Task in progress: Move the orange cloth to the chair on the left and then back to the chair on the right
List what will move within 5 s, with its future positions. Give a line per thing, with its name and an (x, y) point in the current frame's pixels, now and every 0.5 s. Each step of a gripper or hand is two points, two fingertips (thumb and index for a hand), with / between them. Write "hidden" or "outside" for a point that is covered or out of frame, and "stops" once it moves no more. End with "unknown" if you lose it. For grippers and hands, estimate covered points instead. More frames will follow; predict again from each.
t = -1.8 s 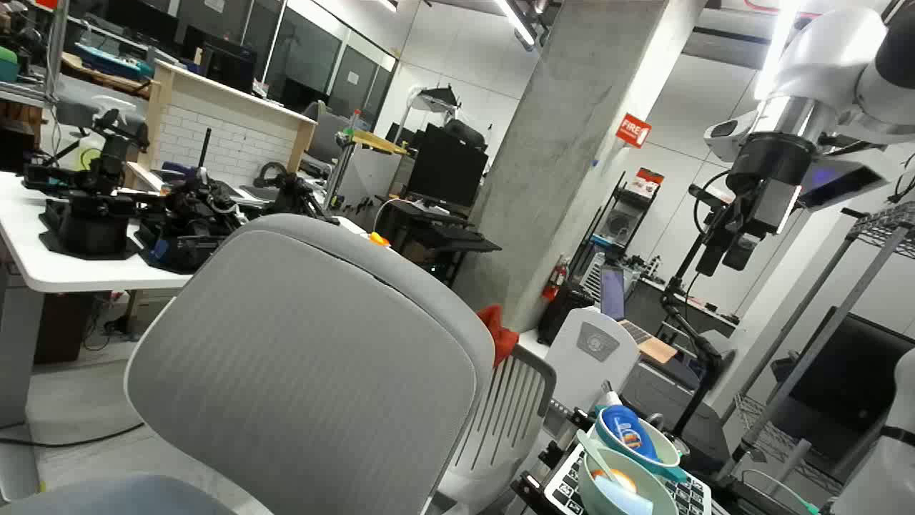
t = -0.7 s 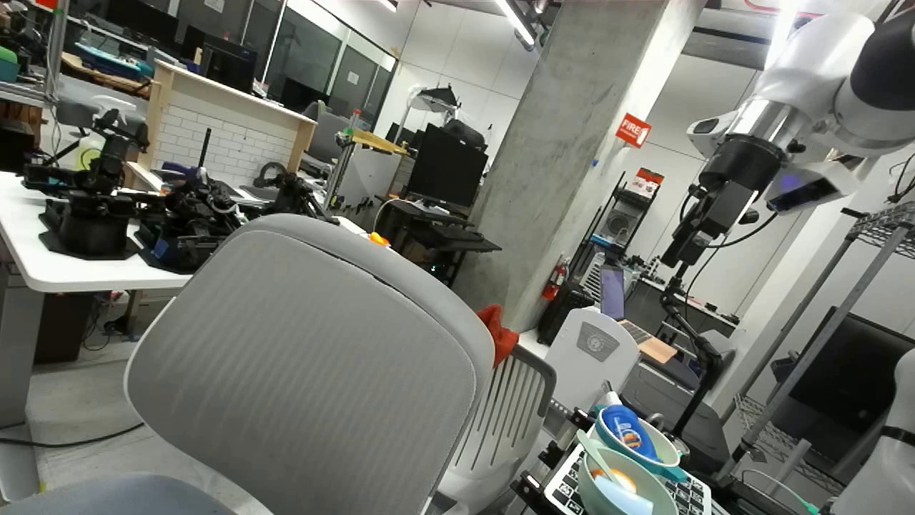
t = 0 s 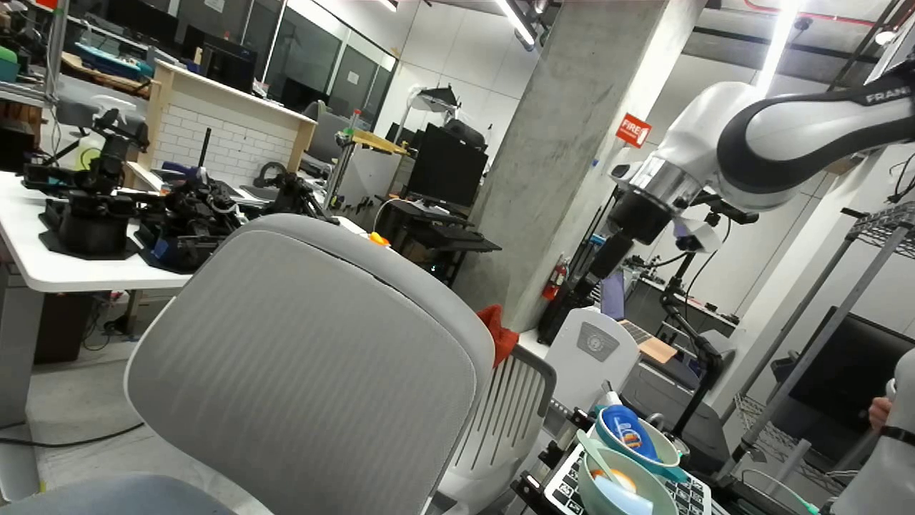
orange cloth: (486, 335) (486, 335) (486, 335) (486, 335) (485, 334) (478, 326) (464, 279) (450, 233) (433, 186) (412, 145) (418, 146)
human hand: (889, 398)/(875, 403) (881, 398)/(858, 409) (881, 395)/(855, 405) (881, 402)/(856, 413) (877, 401)/(853, 413) (894, 385)/(869, 396) outside outside outside outside outside
gripper: (580, 288)/(578, 295) (528, 297)/(518, 305) (510, 305)/(497, 315) (499, 296)/(487, 307) (490, 316)/(482, 323) (481, 312)/(479, 313) (494, 252)/(493, 252) (493, 174)/(492, 174) (459, 143)/(458, 142) (447, 77)/(445, 76) (454, 85)/(452, 84)

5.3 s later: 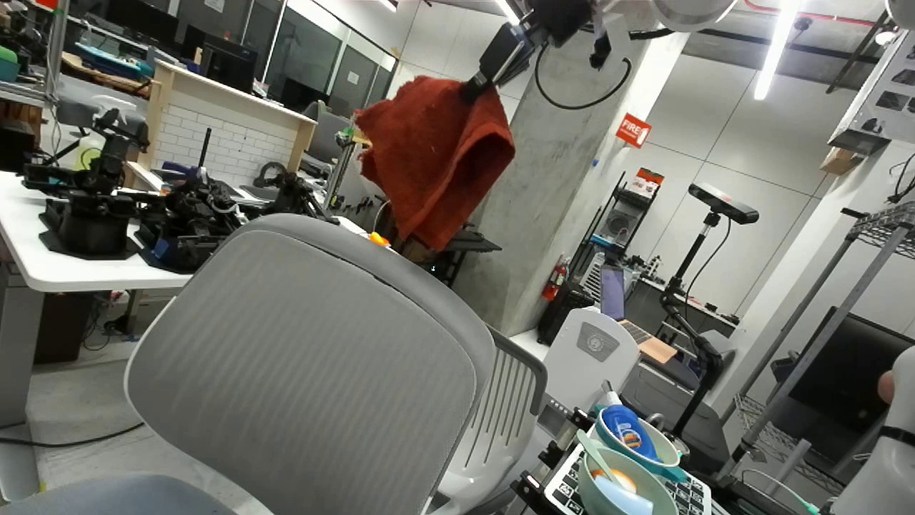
orange cloth: (433, 157) (443, 191) (442, 200) (439, 225) (428, 259) (409, 297) (397, 319) (397, 319) (397, 319) (395, 320) (392, 312)
gripper: (467, 98)/(465, 97) (471, 138)/(470, 138) (469, 145)/(468, 145) (468, 169)/(467, 169) (470, 183)/(465, 186) (480, 184)/(471, 189) (489, 220)/(478, 228) (488, 252)/(477, 263) (471, 270)/(458, 283) (450, 281)/(443, 288) (441, 269)/(440, 269)

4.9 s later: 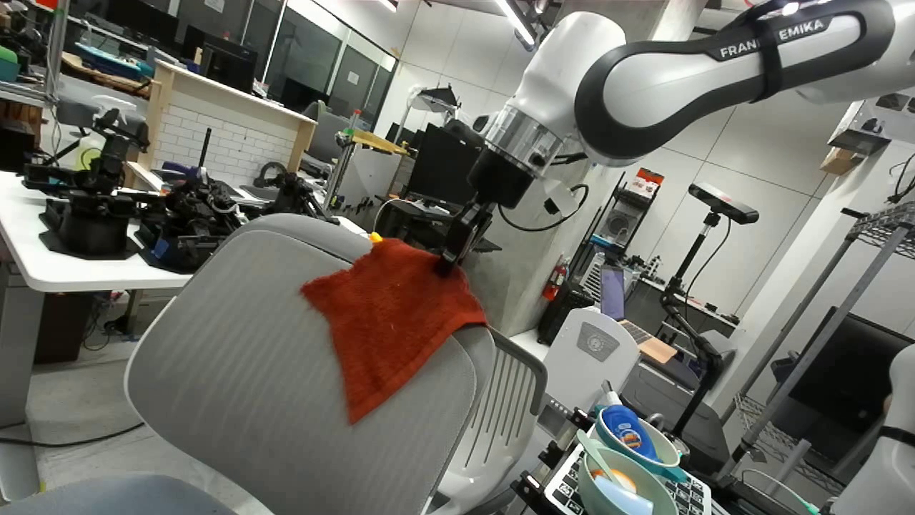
orange cloth: (392, 316) (409, 273) (461, 228) (501, 221) (493, 246) (482, 263) (474, 268) (473, 289) (469, 296) (467, 311) (466, 329)
human hand: outside outside (906, 344)/(882, 352) (904, 351)/(881, 359) (902, 371)/(883, 378) (899, 382)/(882, 388) (887, 378)/(860, 386) (875, 380)/(845, 391) (874, 381)/(844, 393) (882, 379)/(852, 392) (891, 377)/(862, 390)
gripper: (441, 271)/(441, 272) (449, 234)/(449, 234) (499, 178)/(499, 177) (529, 168)/(529, 167) (521, 191)/(521, 191) (502, 213)/(502, 213) (496, 221)/(495, 221) (492, 250)/(492, 250) (481, 261)/(481, 261) (473, 260)/(473, 260) (468, 256)/(465, 260)

